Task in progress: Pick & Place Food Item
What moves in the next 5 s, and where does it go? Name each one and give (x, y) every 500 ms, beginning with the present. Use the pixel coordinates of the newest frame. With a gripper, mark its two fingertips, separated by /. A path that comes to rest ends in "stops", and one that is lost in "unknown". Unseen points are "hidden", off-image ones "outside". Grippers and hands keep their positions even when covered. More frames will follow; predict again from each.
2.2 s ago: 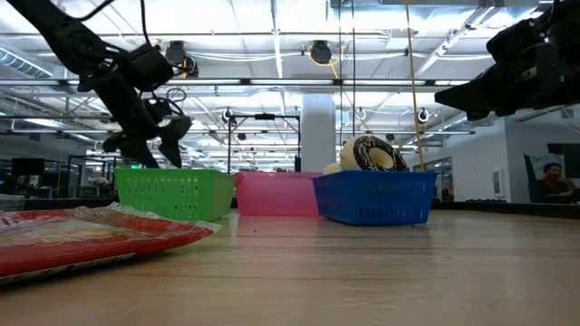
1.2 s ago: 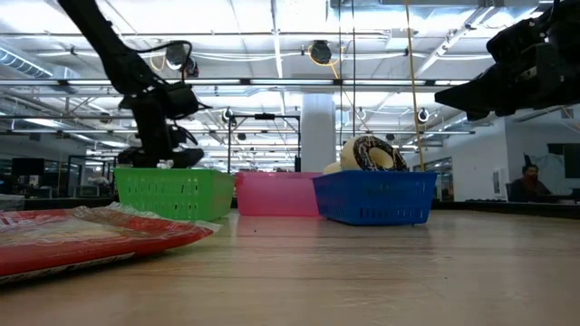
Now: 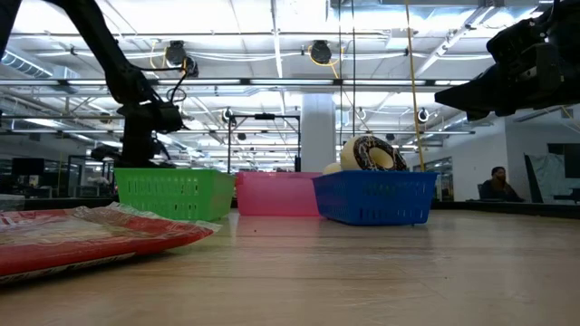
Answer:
robot's left gripper: (133, 193)/(133, 193) (149, 201)/(149, 201) (151, 198)/(152, 198) (181, 191)/(191, 190) (170, 190)/(186, 192) (170, 198)/(184, 199) (168, 204)/(183, 204) (168, 209)/(181, 210) (174, 191)/(178, 192) (192, 134)/(194, 133) (188, 159)/(190, 158)

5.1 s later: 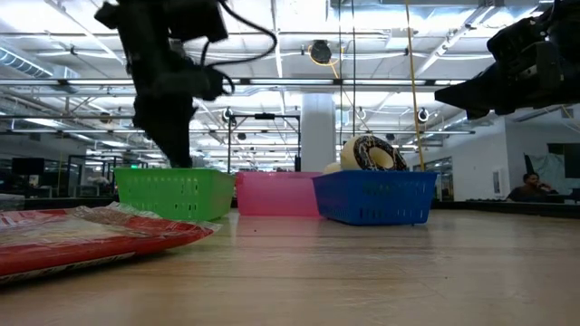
small black cylinder: (182, 164) (183, 195) (184, 210) stops
robot's left gripper: (185, 172)/(187, 172) (187, 188)/(193, 188) (166, 149)/(184, 150) (137, 157)/(159, 160) (125, 188)/(146, 189) (123, 199)/(143, 200) (124, 207)/(144, 207) (119, 211)/(138, 212) (124, 211)/(135, 211) (128, 207)/(133, 207) (158, 174)/(162, 173)

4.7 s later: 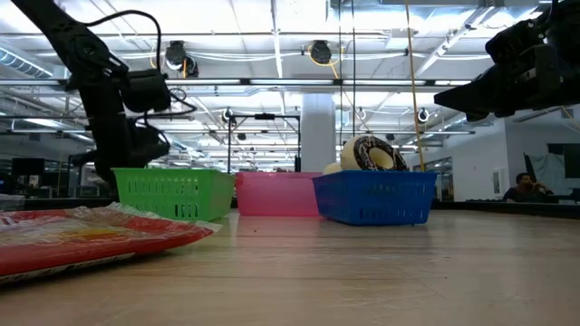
small bottle with black cap: hidden hidden (183, 143) (191, 168) hidden hidden hidden hidden hidden hidden hidden
robot's left gripper: (134, 199)/(139, 199) (178, 149)/(181, 146) (189, 144)/(190, 141) (190, 181)/(192, 179) (189, 187)/(196, 183) (185, 183)/(199, 172) (134, 165)/(154, 161) (127, 195)/(150, 196) (131, 206)/(155, 207) (127, 208)/(148, 211) (128, 207)/(149, 210)

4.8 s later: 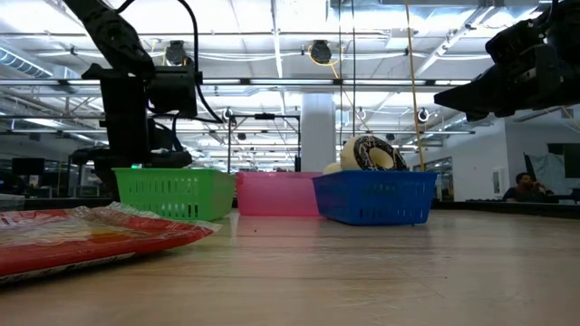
robot's left gripper: (128, 207)/(149, 210) (128, 209)/(144, 211) (134, 207)/(140, 208) (153, 182)/(153, 182) (144, 179)/(152, 180) (154, 180)/(161, 181) (151, 203)/(156, 205) (149, 213)/(151, 215) (140, 195)/(141, 197) (173, 157)/(174, 155) (190, 159)/(190, 156)

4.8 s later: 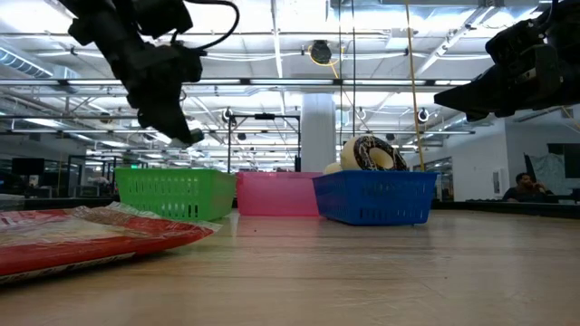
robot's left gripper: (193, 145)/(193, 142) (195, 175)/(196, 172) (206, 168)/(208, 163) (234, 125)/(241, 123) (220, 174)/(233, 173) (209, 198)/(222, 198) (210, 200)/(222, 201) (211, 192)/(220, 194) (212, 198)/(219, 201) (204, 200)/(212, 202) (203, 203)/(211, 205)

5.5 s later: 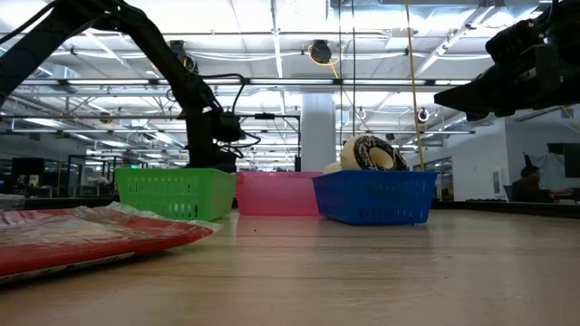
robot's left gripper: (198, 208)/(205, 209) (202, 183)/(204, 184) (197, 135)/(198, 134) (186, 161)/(186, 159) (180, 172)/(181, 170) (189, 166)/(195, 164) (192, 169)/(203, 168) (186, 209)/(197, 212) (189, 211)/(195, 212) (192, 184)/(195, 184) (207, 133)/(208, 129)

